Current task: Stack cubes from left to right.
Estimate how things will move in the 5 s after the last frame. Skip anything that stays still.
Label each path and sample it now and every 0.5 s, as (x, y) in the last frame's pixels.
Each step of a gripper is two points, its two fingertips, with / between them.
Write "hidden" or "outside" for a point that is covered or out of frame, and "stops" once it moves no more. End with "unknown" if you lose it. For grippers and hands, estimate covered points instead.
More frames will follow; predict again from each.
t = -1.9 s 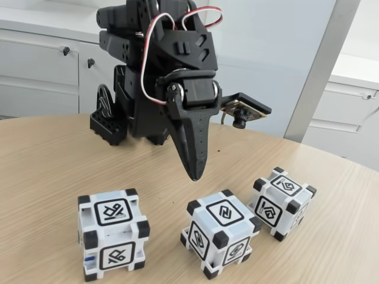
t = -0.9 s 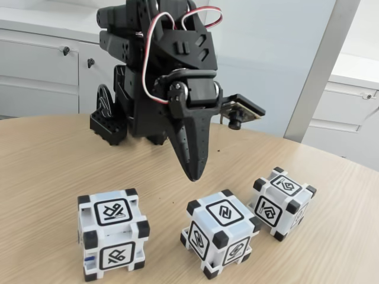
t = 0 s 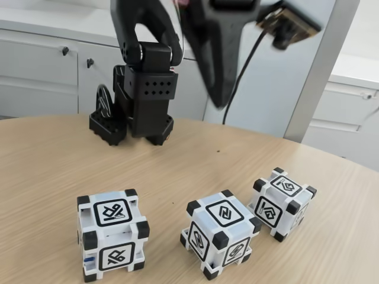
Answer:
white cube with black corners: (282, 204) (282, 204) (282, 204) (282, 204) (282, 203) (282, 203) (281, 203) (278, 200) (309, 155) (272, 103) (179, 99)
gripper: (219, 108)/(219, 108) (278, 90)/(313, 94) (284, 121)/(342, 145) (261, 154)/(313, 191) (263, 171)/(316, 206) (260, 174)/(311, 210) (247, 185)/(287, 221) (247, 187)/(277, 214) (273, 166)/(311, 187) (263, 97)/(313, 98) (152, 117)/(181, 131)

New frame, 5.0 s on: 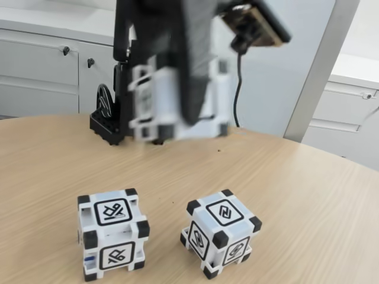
white cube with black corners: (179, 99) (117, 155) (114, 175) (113, 182) (115, 192) stops
gripper: (152, 117)/(181, 131) (102, 152)/(108, 187) (101, 167)/(110, 207) (102, 172)/(112, 214) (102, 173)/(117, 232) (100, 156)/(117, 217) (145, 110)/(189, 148) (218, 125)/(297, 148) (200, 183)/(258, 235) (201, 211)/(253, 268) (204, 219)/(255, 270)

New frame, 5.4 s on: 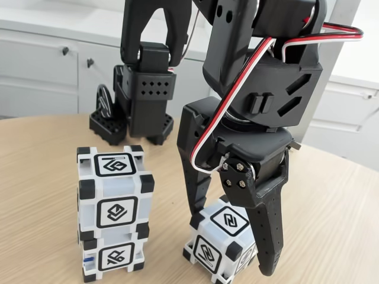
white cube with black corners: (225, 241) (223, 239) (230, 224) (251, 143) (247, 61) (229, 28) (172, 40) (142, 89) (138, 100) (131, 120) (102, 120)
gripper: (203, 220)/(257, 266) (196, 227)/(233, 263) (200, 223)/(233, 255) (232, 149)/(282, 160) (213, 68)/(256, 63) (213, 44)/(254, 27) (134, 55)/(143, 44) (117, 99)/(122, 114) (117, 106)/(119, 124) (120, 119)/(122, 145) (97, 115)/(88, 140)

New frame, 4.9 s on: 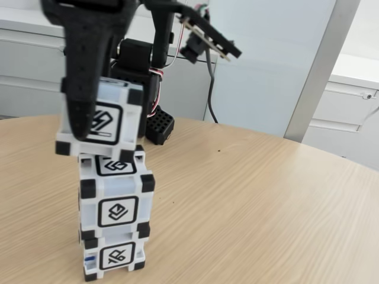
white cube with black corners: (101, 120) (105, 122) (110, 125) (114, 128) (113, 131) stops
gripper: (96, 115)/(86, 140) (96, 115)/(86, 140) (113, 118)/(108, 143) (111, 117)/(104, 149) (113, 85)/(102, 98) outside outside outside (240, 144)/(240, 144) (219, 167)/(219, 167) (186, 174)/(186, 174)

